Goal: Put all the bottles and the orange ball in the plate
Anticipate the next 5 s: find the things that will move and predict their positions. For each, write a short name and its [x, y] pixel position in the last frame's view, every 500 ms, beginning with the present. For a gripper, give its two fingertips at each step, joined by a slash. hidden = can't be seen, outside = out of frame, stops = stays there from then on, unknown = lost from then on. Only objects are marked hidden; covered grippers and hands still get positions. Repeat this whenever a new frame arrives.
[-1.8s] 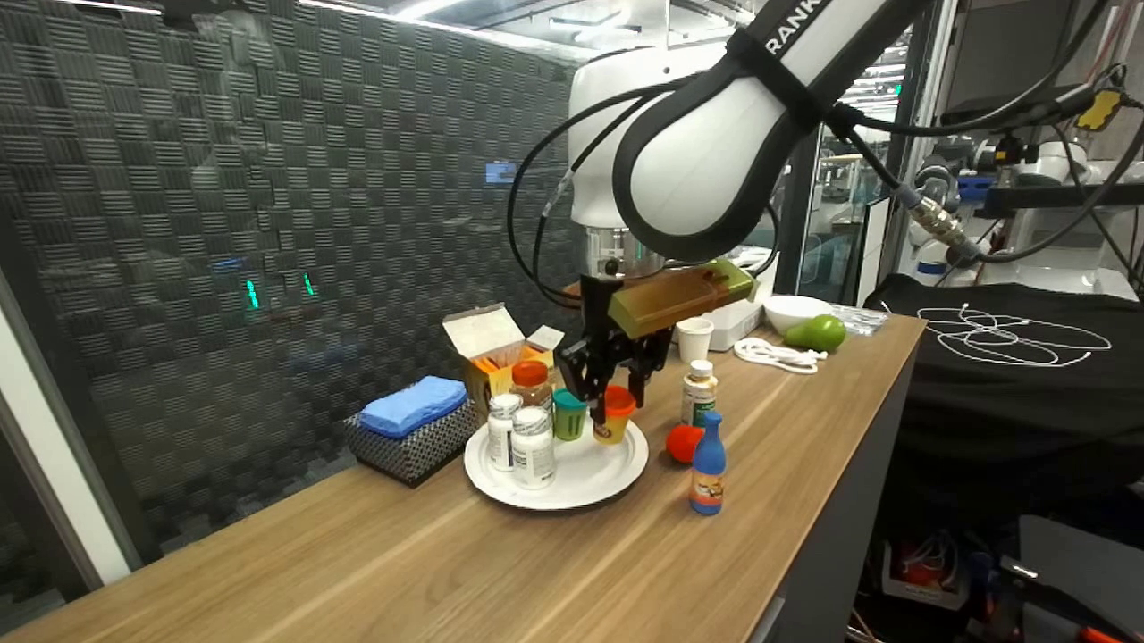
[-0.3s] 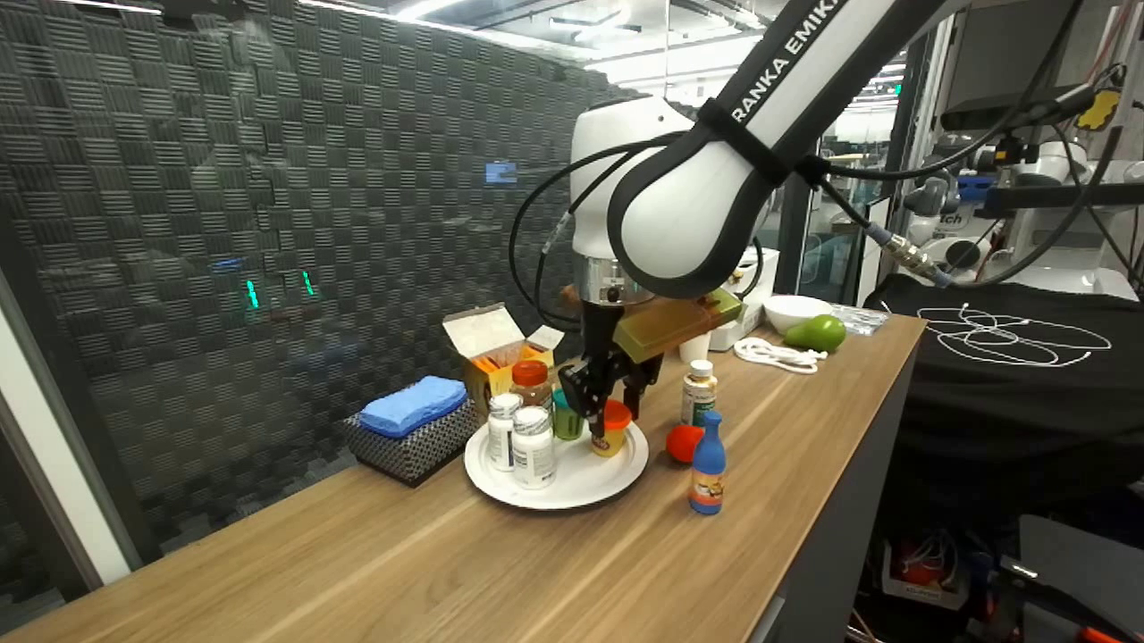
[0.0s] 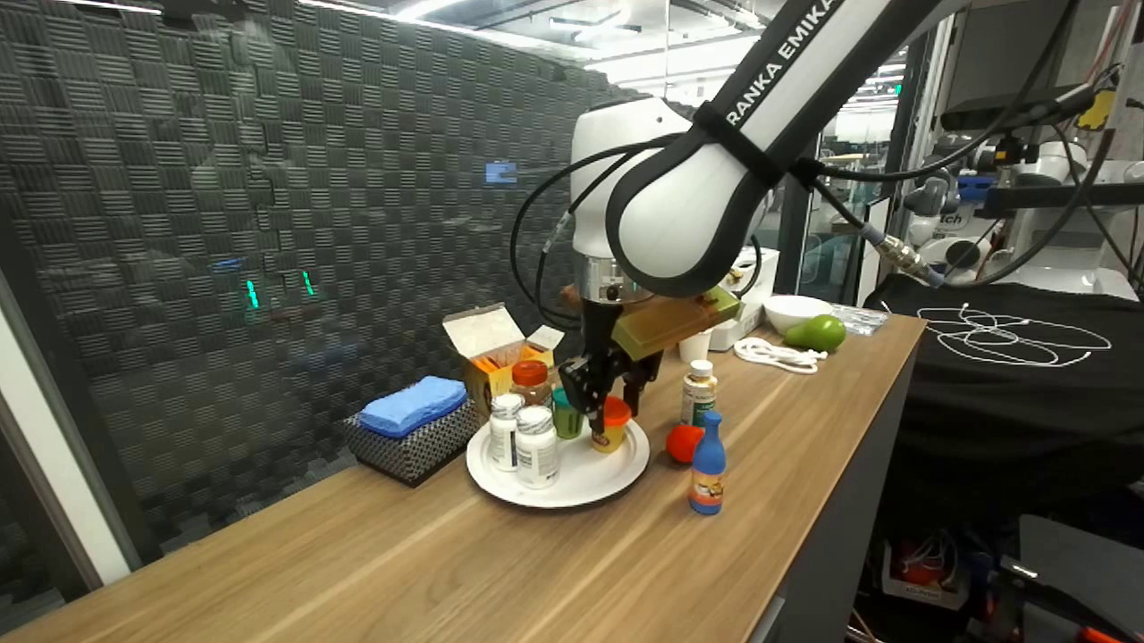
pill bottle with green label: [699, 395] [699, 395] [699, 395] [699, 395] [699, 395] [699, 395] [698, 395] [696, 395] [672, 360] [616, 341] [570, 364]
gripper: [628, 415]/[599, 431] [635, 404]/[588, 429] [630, 375]/[574, 400] [692, 342]/[629, 364] [735, 361]/[671, 376] [732, 376]/[668, 387] [721, 375]/[679, 382] [710, 378]/[689, 382] [687, 338]/[665, 343] [626, 308]/[603, 316] [583, 340]/[562, 348]

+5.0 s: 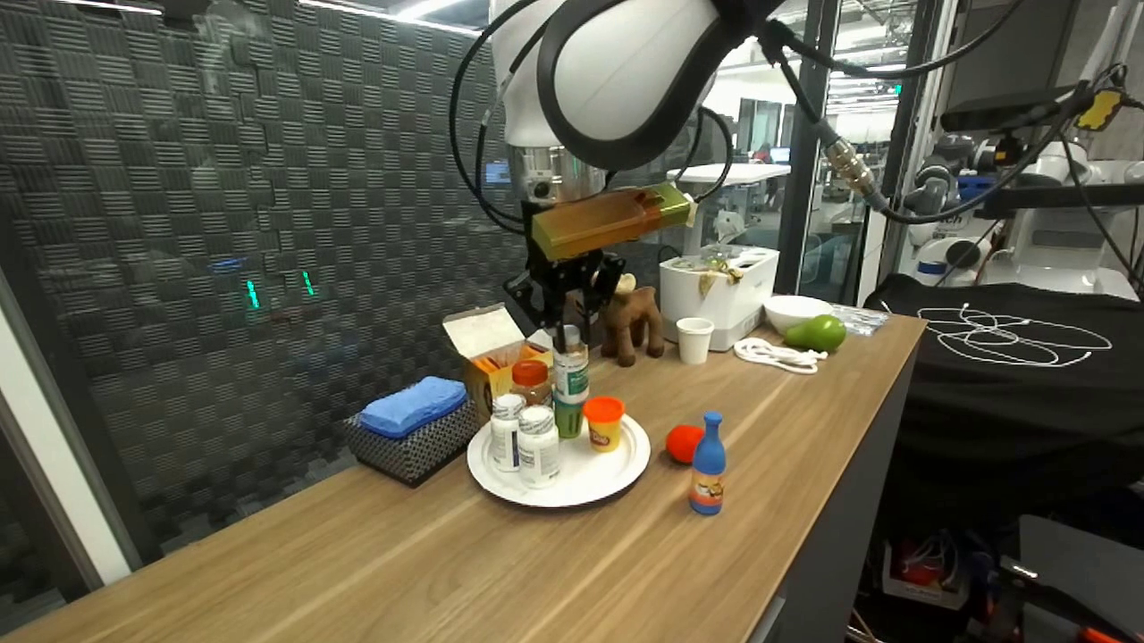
pill bottle with green label: [570, 364] [543, 370] [538, 377] [551, 399] [551, 409] stops
gripper: [583, 340]/[562, 348] [554, 346]/[534, 355] [550, 352]/[530, 362] [563, 373]/[542, 383] [562, 386]/[542, 395] [570, 393]/[534, 407] [606, 366]/[539, 381] [675, 341]/[599, 353] [731, 377]/[647, 391] [756, 400]/[676, 415] [758, 412]/[682, 428]

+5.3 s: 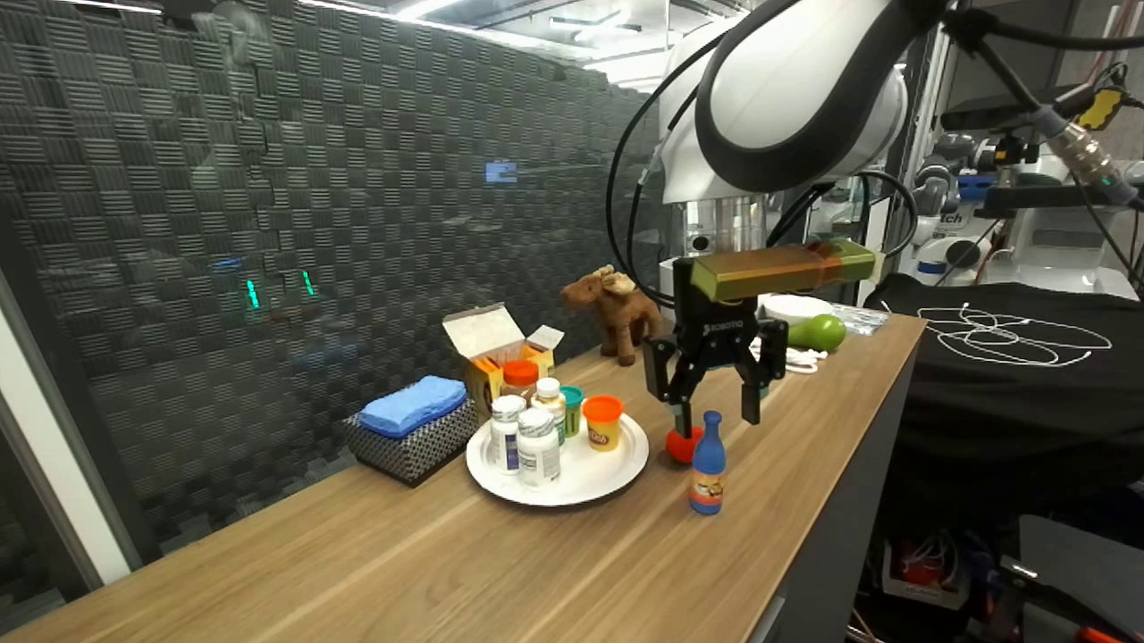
blue toy bottle: [708, 466] [711, 466] [699, 457] [644, 411] [600, 409] [581, 415] stops
gripper: [748, 422]/[688, 436] [723, 430]/[705, 435] [709, 421]/[693, 425] [649, 373]/[634, 378] [605, 378]/[591, 383] [585, 382]/[572, 387] [584, 394]/[571, 399] [588, 393]/[564, 403] [600, 369]/[542, 394] [614, 348]/[550, 376] [669, 385]/[608, 418]

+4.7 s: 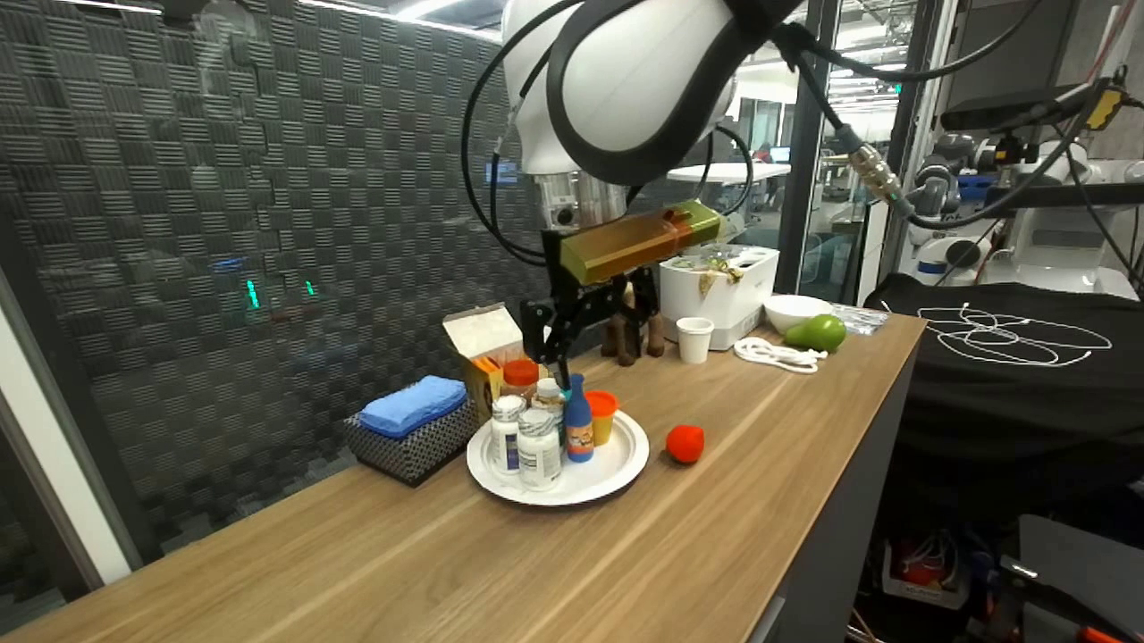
orange ball: [685, 443] [685, 443] [685, 443] [685, 443] [685, 443] [685, 446] [685, 446] [684, 444] [673, 427] [657, 418] [639, 438]
gripper: [631, 356]/[567, 386] [685, 396]/[625, 428] [736, 399]/[681, 428] [719, 401]/[670, 429] [702, 431]/[659, 460] [709, 450]/[668, 481] [713, 440]/[675, 473] [691, 446]/[669, 466] [682, 434]/[658, 450] [666, 419]/[640, 438] [645, 440]/[621, 462]

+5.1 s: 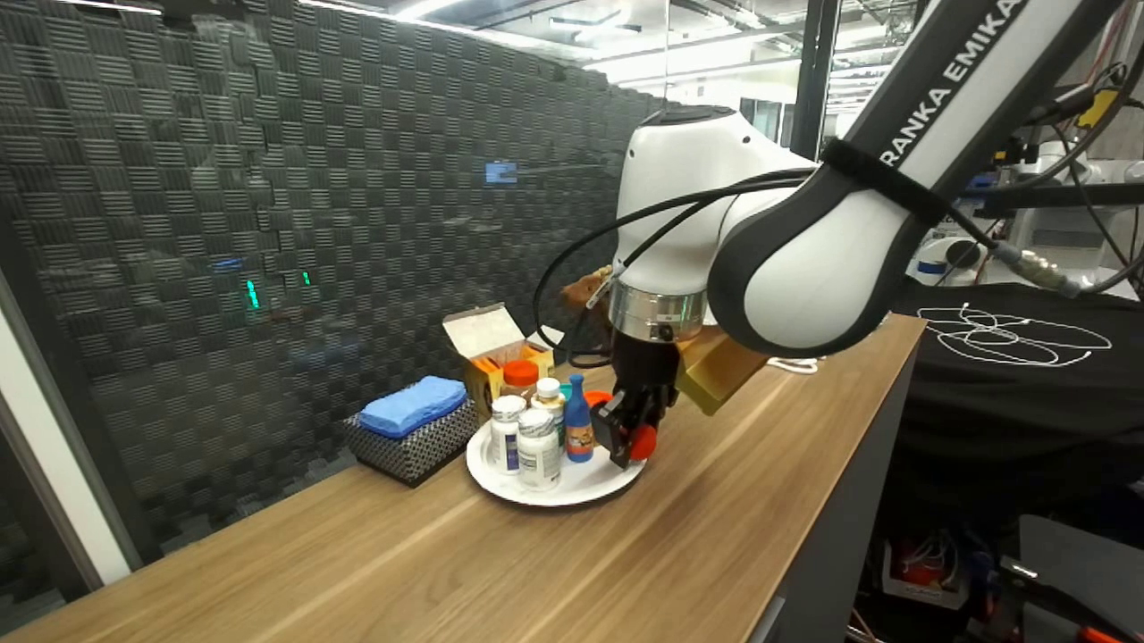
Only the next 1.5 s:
orange ball: [636, 441] [611, 451] stops
gripper: [643, 441]/[619, 463] [627, 440]/[600, 468] [629, 434]/[591, 483] [697, 425]/[656, 465]

